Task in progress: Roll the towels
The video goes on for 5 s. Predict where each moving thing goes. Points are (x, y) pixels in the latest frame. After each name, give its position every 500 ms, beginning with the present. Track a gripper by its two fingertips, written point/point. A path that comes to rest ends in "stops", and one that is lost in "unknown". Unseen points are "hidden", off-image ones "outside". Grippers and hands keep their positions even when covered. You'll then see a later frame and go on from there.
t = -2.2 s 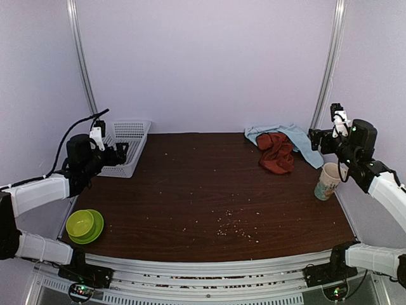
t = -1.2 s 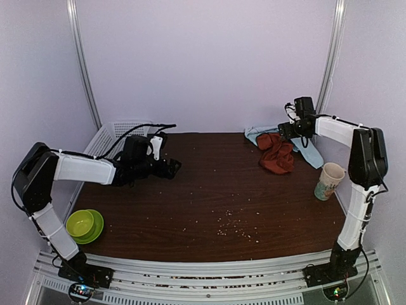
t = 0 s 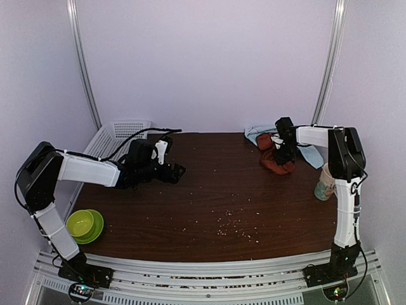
red towel: (277, 154) (270, 145) (261, 143) (254, 163) (261, 169) (269, 175) (275, 180) (274, 180) (273, 180) (272, 179) (254, 166)
robot's left gripper: (166, 163)/(185, 170) (168, 156)/(187, 161) (167, 151)/(187, 157) (180, 155)/(196, 163) (208, 157)/(221, 167) (220, 165)/(229, 179) (222, 154)/(235, 162) (217, 159)/(228, 160) (225, 163)/(233, 163) (229, 162)/(229, 162) (205, 126)/(205, 126)
robot's right gripper: (281, 160)/(281, 160) (269, 110)/(269, 110) (242, 104)/(242, 104) (276, 80)/(276, 80) (305, 102)/(305, 102) (308, 115)/(308, 115) (307, 124)/(307, 124) (302, 129)/(302, 129) (301, 128)/(301, 128) (301, 127)/(301, 127) (293, 126)/(293, 126)

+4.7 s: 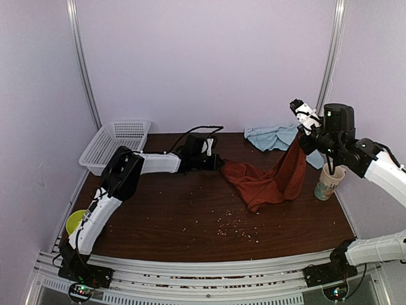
red towel: (271, 179) (237, 155) (252, 170) (240, 181) (240, 182) (239, 181) (239, 181) (239, 181) (239, 181) (241, 180) (243, 179)
robot's left gripper: (224, 163)/(224, 163) (176, 103)/(176, 103) (156, 150)/(156, 150) (159, 180)/(164, 181) (154, 161)/(173, 175) (185, 163)/(188, 185) (188, 181)/(187, 199) (183, 193)/(183, 204) (182, 199)/(182, 199) (181, 162)/(181, 162) (167, 162)/(167, 162)
robot's right gripper: (299, 127)/(299, 127) (288, 119)/(288, 119) (294, 137)/(294, 137) (297, 154)/(297, 154) (297, 153)/(297, 153) (296, 149)/(296, 149) (295, 150)/(295, 150) (295, 149)/(295, 149) (295, 149)/(295, 149) (298, 141)/(298, 141) (302, 137)/(302, 137)

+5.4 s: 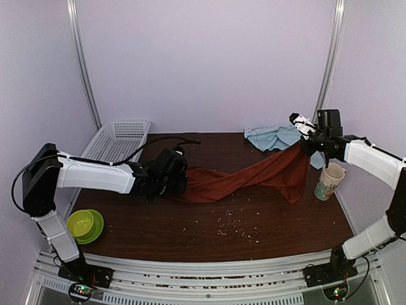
robot's left gripper: (174, 177)/(184, 179) (163, 150)/(184, 157) (176, 172)/(189, 177) (180, 182)/(189, 184) (182, 187)/(186, 188) (179, 187)/(187, 190) (187, 189)/(187, 189) (180, 171)/(181, 171) (173, 164)/(175, 165) (181, 170)/(187, 173) (185, 178)/(190, 179)
robot's right gripper: (302, 137)/(302, 137) (302, 139)/(302, 139) (301, 142)/(301, 141) (301, 143)/(301, 142) (300, 144)/(300, 144) (300, 145)/(300, 145) (299, 145)/(299, 145) (300, 145)/(300, 145) (306, 137)/(306, 137) stops

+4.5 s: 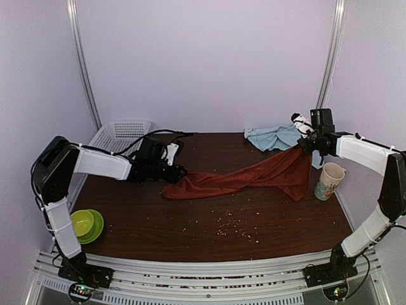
red towel: (252, 177) (252, 177) (252, 177) (249, 178) (246, 180) (244, 182) stops
robot's left gripper: (181, 170)/(187, 173) (185, 178)/(190, 179) (188, 181)/(188, 181) (197, 194)/(197, 194) (190, 203)/(200, 214) (187, 191)/(199, 206) (189, 194)/(197, 203) (196, 202)/(200, 209) (196, 205)/(198, 209) (191, 208)/(194, 212) (188, 209)/(190, 212)
robot's right gripper: (306, 138)/(306, 138) (304, 139)/(305, 139) (304, 139)/(304, 139) (303, 139)/(303, 139) (303, 139)/(303, 139) (302, 141)/(302, 141) (301, 142)/(301, 142) stops

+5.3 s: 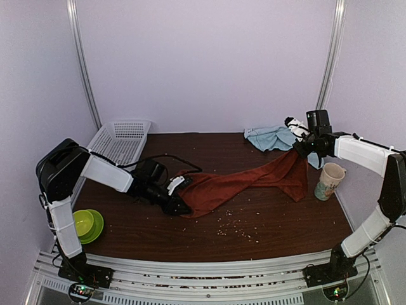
red towel: (244, 182) (247, 180) (255, 174) (252, 179) stops
robot's left gripper: (189, 209)/(190, 211) (190, 206)/(190, 206) (163, 139)/(163, 139) (160, 140)/(163, 142) (175, 178)/(186, 193) (172, 191)/(182, 206) (173, 195)/(177, 201) (182, 199)/(182, 199) (166, 180)/(166, 180) (167, 189)/(177, 194) (150, 173)/(170, 182)
robot's right gripper: (298, 142)/(298, 142) (298, 142)/(298, 142) (302, 134)/(302, 134) (303, 143)/(303, 143) (303, 149)/(303, 149) (302, 148)/(302, 148) (301, 148)/(301, 148) (301, 148)/(301, 148) (302, 145)/(302, 145) stops

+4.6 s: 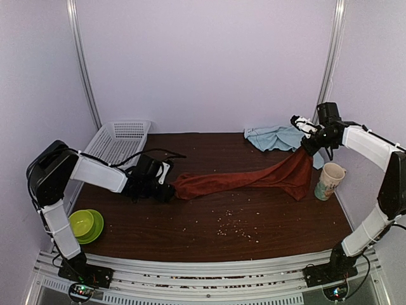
red towel: (254, 179) (252, 179) (253, 176) (254, 176) (254, 176) (253, 177) (253, 177) (252, 178) (246, 179) (239, 181) (234, 184)
robot's left gripper: (161, 187)/(174, 192) (150, 171)/(169, 183) (172, 185)/(181, 208) (171, 197)/(174, 217) (171, 197)/(173, 211) (171, 201)/(172, 206) (168, 194)/(168, 194) (170, 183)/(170, 183) (170, 184)/(170, 184) (151, 170)/(151, 170) (146, 176)/(146, 176)
robot's right gripper: (302, 144)/(302, 144) (301, 143)/(301, 143) (298, 134)/(298, 134) (297, 135)/(297, 135) (295, 135)/(296, 135) (295, 136)/(295, 136) (297, 139)/(297, 139) (298, 145)/(298, 145) (300, 159)/(300, 158) (296, 162)/(296, 162) (283, 162)/(288, 154)

